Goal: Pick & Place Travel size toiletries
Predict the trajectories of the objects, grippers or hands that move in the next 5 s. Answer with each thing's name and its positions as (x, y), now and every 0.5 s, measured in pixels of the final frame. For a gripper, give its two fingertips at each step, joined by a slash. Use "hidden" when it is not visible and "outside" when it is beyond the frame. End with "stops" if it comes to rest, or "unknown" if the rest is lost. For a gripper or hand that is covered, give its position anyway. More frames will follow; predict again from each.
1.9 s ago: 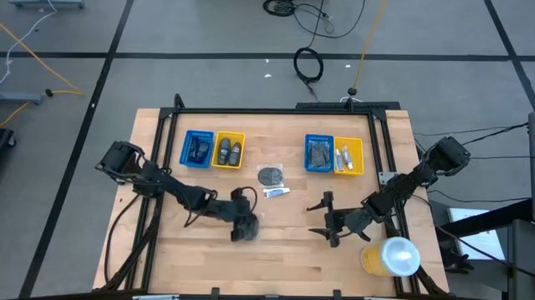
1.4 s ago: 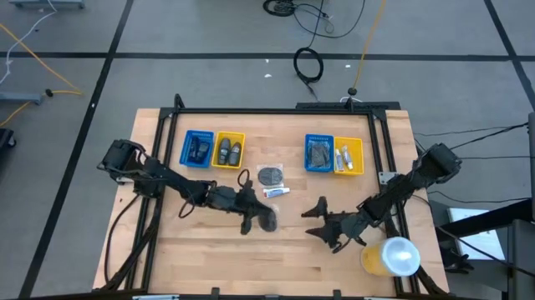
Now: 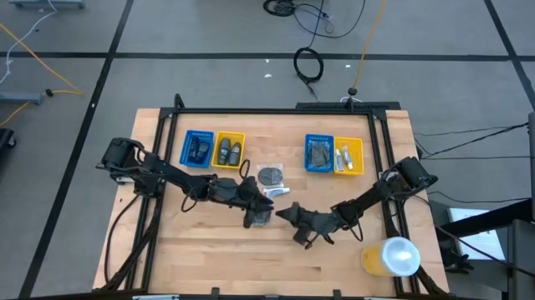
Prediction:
gray round pad in clear wrapper: (261, 216) (260, 213) (260, 213) (265, 212) (273, 212) (272, 214) (270, 212) (268, 211) (272, 215) (276, 217) (279, 215)
robot's left gripper: (274, 204)/(274, 209) (251, 202)/(254, 207) (253, 192)/(261, 201) (259, 200)/(259, 201) (270, 208)/(270, 208) (272, 207)/(272, 208) (272, 207)/(272, 207) (263, 187)/(267, 193) (274, 199)/(278, 205) (280, 207)/(280, 207) (282, 210)/(282, 210)
robot's right gripper: (275, 213)/(275, 213) (281, 216)/(281, 215) (287, 227)/(287, 226) (287, 226)/(287, 224) (286, 220)/(286, 209) (283, 212)/(282, 202) (283, 210)/(282, 205) (288, 210)/(287, 203) (291, 213)/(290, 205) (295, 211)/(294, 202) (288, 220)/(286, 207)

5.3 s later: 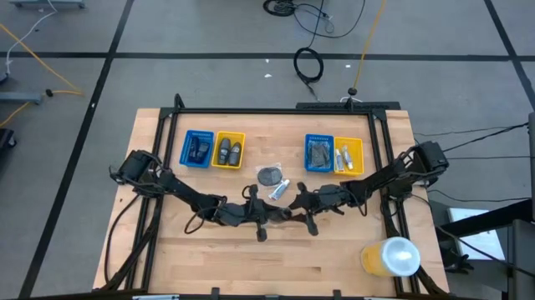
gray round pad in clear wrapper: (280, 215) (292, 201) (319, 154) (318, 154) (319, 155) (320, 154) (322, 154) (321, 154) stops
robot's right gripper: (284, 218)/(282, 210) (291, 208)/(291, 206) (327, 153)/(327, 152) (322, 155)/(323, 153) (322, 156)/(322, 154) (320, 153)/(321, 149) (322, 143)/(325, 136) (328, 144)/(328, 144) (319, 142)/(319, 142) (316, 144)/(316, 144) (317, 146)/(317, 146)

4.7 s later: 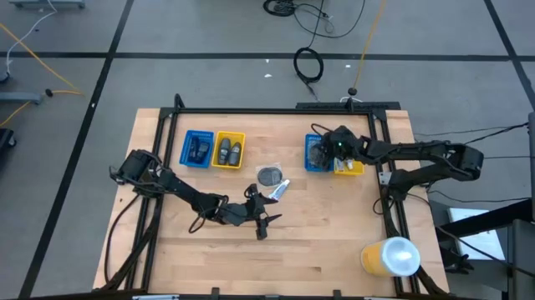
small white toothpaste tube: (279, 190) (279, 190) (279, 190) (279, 190) (279, 190) (284, 198) (291, 212) (299, 216) (301, 217) (312, 205) (331, 180)
robot's left gripper: (279, 202)/(282, 215) (279, 202)/(282, 214) (276, 193)/(281, 204) (273, 181)/(279, 192) (279, 184)/(285, 194) (282, 195)/(285, 202) (292, 214)/(292, 215) (300, 216)/(300, 218) (300, 217)/(300, 220) (298, 212)/(299, 227) (296, 211)/(297, 227)
robot's right gripper: (318, 144)/(318, 144) (316, 144)/(316, 144) (312, 182)/(312, 182) (310, 213)/(310, 213) (308, 213)/(308, 213) (309, 214)/(309, 214) (306, 219)/(307, 208) (300, 225)/(299, 210) (300, 219)/(300, 216) (312, 212)/(312, 209) (340, 165)/(342, 162)

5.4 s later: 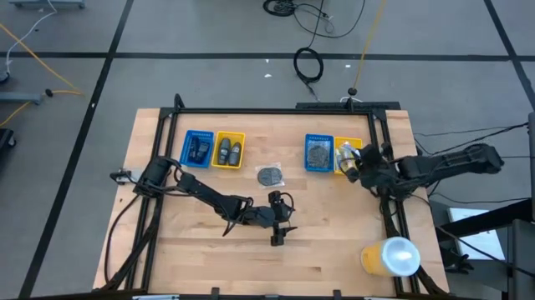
gray round pad in clear wrapper: (269, 176) (269, 176) (269, 176) (269, 176) (269, 176) (270, 176) (278, 189) (286, 201) (291, 205) (295, 209) (297, 212)
robot's left gripper: (296, 211)/(297, 227) (295, 211)/(296, 227) (295, 211)/(296, 227) (287, 203)/(291, 219) (263, 182)/(272, 195) (269, 167)/(277, 179) (275, 176)/(283, 187) (295, 206)/(297, 221) (271, 191)/(278, 204) (287, 200)/(290, 214) (292, 204)/(294, 218)
robot's right gripper: (353, 151)/(355, 149) (348, 151)/(351, 149) (343, 159)/(349, 154) (331, 167)/(335, 161) (311, 204)/(311, 197) (307, 222)/(306, 216) (306, 222)/(305, 216) (307, 220)/(306, 214) (307, 215)/(307, 202) (308, 215)/(306, 203) (305, 215)/(302, 207)

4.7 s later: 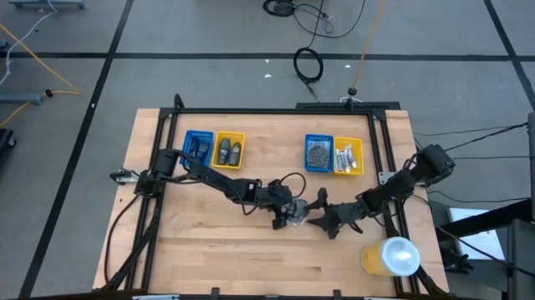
gray round pad in clear wrapper: (297, 211) (297, 213) (298, 213) (293, 210) (294, 209) (295, 209) (293, 207) (295, 204) (303, 182) (312, 165) (318, 154)
robot's left gripper: (290, 202)/(292, 216) (292, 204)/(293, 218) (293, 203)/(295, 217) (294, 202)/(296, 216) (280, 191)/(285, 204) (282, 190)/(286, 204) (287, 195)/(291, 209) (289, 200)/(289, 217) (286, 190)/(289, 206) stops
robot's right gripper: (308, 216)/(305, 206) (307, 217)/(304, 210) (309, 219)/(305, 209) (304, 214)/(301, 207) (305, 214)/(302, 207) (305, 215)/(301, 206) (304, 208)/(303, 205) (303, 207)/(303, 207) (312, 187)/(312, 187) (323, 163)/(323, 163) (324, 161)/(324, 161)

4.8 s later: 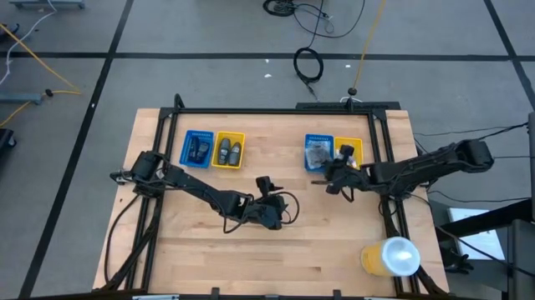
robot's right gripper: (324, 161)/(324, 161) (328, 157)/(328, 156) (330, 155)/(330, 151) (316, 153)/(317, 151) (312, 152)/(313, 152) (316, 155)/(316, 155) (333, 153)/(333, 153) (336, 155)/(336, 155) (329, 151)/(329, 151) (328, 143)/(328, 143) (317, 148)/(317, 148)

